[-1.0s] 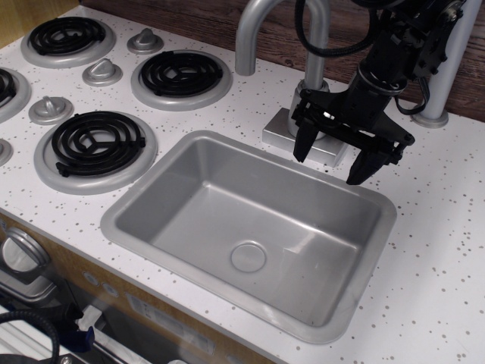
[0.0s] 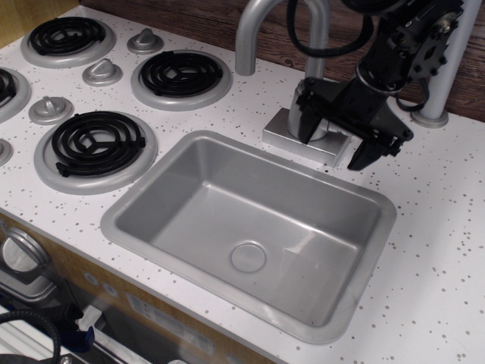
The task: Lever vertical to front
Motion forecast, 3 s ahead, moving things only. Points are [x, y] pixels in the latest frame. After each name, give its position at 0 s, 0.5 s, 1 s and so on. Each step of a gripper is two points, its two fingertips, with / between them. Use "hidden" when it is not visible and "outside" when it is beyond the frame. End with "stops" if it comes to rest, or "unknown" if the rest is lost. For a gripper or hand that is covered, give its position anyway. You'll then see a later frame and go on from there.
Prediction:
silver faucet lever: [355, 102] [355, 102] [355, 102] [354, 102] [353, 103] [346, 115] [339, 133]
black robot gripper: [304, 143]/[352, 168] [315, 121]/[361, 150] [324, 86]/[368, 116] [330, 87]/[368, 113] [340, 91]/[365, 107] [329, 115]/[355, 129] [319, 149]/[347, 158]

